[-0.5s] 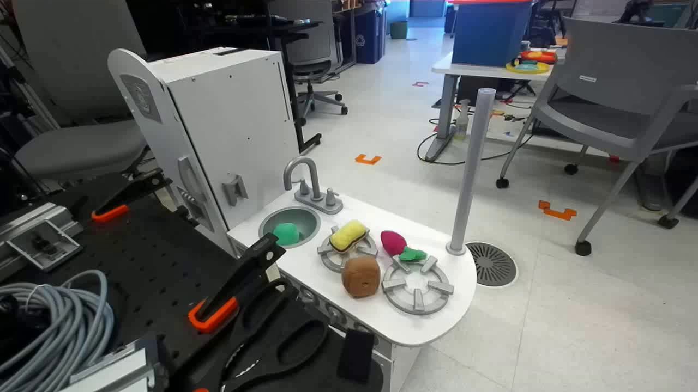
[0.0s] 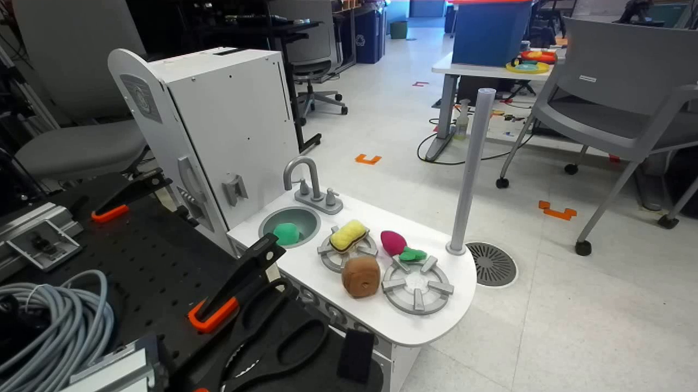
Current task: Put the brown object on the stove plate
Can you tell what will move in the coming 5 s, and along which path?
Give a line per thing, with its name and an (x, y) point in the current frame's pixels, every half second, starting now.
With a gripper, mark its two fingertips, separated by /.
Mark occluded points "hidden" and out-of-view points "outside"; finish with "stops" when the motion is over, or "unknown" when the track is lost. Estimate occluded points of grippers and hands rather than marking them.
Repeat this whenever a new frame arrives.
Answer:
brown plush toy: (361, 277) (361, 277) (361, 277) (361, 277) (361, 277) (362, 279) (362, 279) (367, 273) (389, 259) (410, 256) (419, 268)
gripper: outside outside (353, 140)/(307, 127) (379, 234)/(341, 214) (375, 261)/(340, 244) (380, 272)/(348, 255) (378, 284)/(363, 276) (370, 268)/(365, 265) (393, 246)/(387, 242) (421, 254)/(416, 250) (427, 270)/(422, 265)

